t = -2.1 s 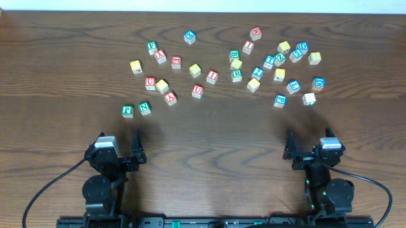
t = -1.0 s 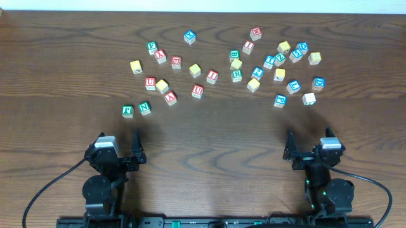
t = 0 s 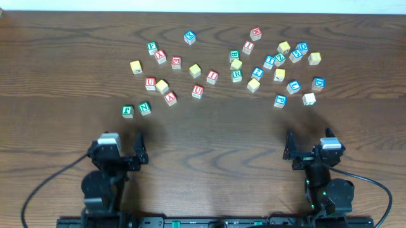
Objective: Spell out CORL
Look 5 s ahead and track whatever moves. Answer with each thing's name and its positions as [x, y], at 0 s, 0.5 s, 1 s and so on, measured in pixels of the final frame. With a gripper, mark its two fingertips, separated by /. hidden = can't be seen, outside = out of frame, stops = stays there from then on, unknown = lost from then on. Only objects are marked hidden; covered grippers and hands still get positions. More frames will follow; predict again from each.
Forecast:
robot's left gripper: [109, 132]/[140, 132] [105, 63]/[139, 63] [124, 60]/[151, 53] [118, 47]/[149, 35] [143, 71]/[169, 59] [148, 82]/[172, 69] [156, 89]/[178, 73] [155, 94]/[177, 80] [152, 91]/[173, 76] stops

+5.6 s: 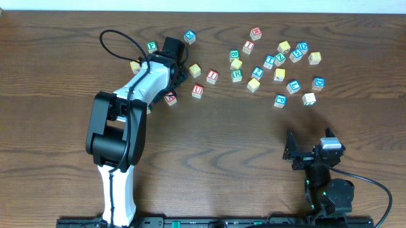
robot's left gripper: [154, 94]/[174, 79] [161, 87]/[169, 82] [162, 87]/[168, 82] [161, 84]/[168, 81] [153, 76]/[161, 75] [173, 99]/[181, 100] [185, 115]/[193, 115] [189, 118]/[196, 119] stops

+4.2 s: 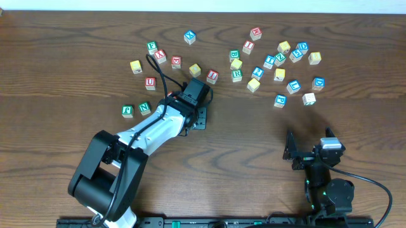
robot's left gripper: [191, 119]/[198, 120] [191, 119]/[198, 120] [186, 119]/[204, 121] [186, 114]/[206, 117] [174, 65]/[199, 66] [170, 48]/[197, 42] [176, 71]/[200, 62] [183, 71]/[206, 62] [185, 72]/[207, 61] [184, 79]/[205, 68] [187, 78]/[203, 69]

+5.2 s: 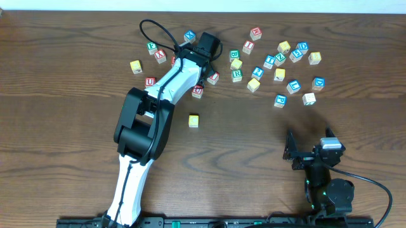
robot's left gripper: [186, 79]/[202, 70] [184, 77]/[199, 70] [185, 75]/[196, 71] [186, 73]/[196, 70] [187, 73]/[194, 71] [191, 54]/[199, 54] [195, 83]/[203, 84] [219, 113]/[227, 115] [209, 117]/[216, 119] [204, 122]/[212, 123] [201, 121]/[208, 122]

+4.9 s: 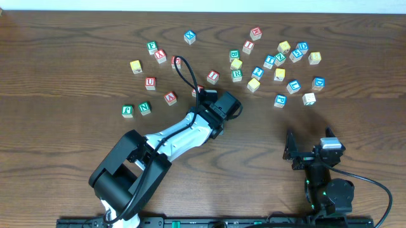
robot's left gripper: [201, 121]/[208, 122] [201, 121]/[208, 121] [203, 119]/[210, 119] [202, 121]/[209, 120] [202, 121]/[209, 120] [203, 120]/[210, 120] [202, 120]/[211, 120] [200, 121]/[210, 121] [200, 121]/[211, 121] [199, 121]/[211, 121] [203, 110]/[216, 110]

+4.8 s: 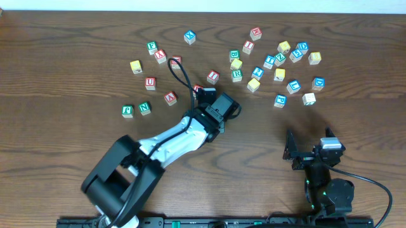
robot's left gripper: [200, 119]/[212, 119] [202, 98]/[217, 100] [154, 84]/[176, 86] [109, 88]/[133, 86] [105, 86]/[137, 83] [105, 86]/[137, 83] [105, 86]/[137, 83] [105, 87]/[137, 84] stops
robot's right gripper: [290, 130]/[324, 128] [290, 130]/[324, 128] [290, 130]/[324, 128] [300, 123]/[336, 123] [281, 72]/[316, 60] [251, 55]/[280, 51] [232, 64]/[262, 64] [224, 72]/[251, 70] [222, 77]/[246, 73] [223, 77]/[243, 73] [229, 76]/[242, 74]

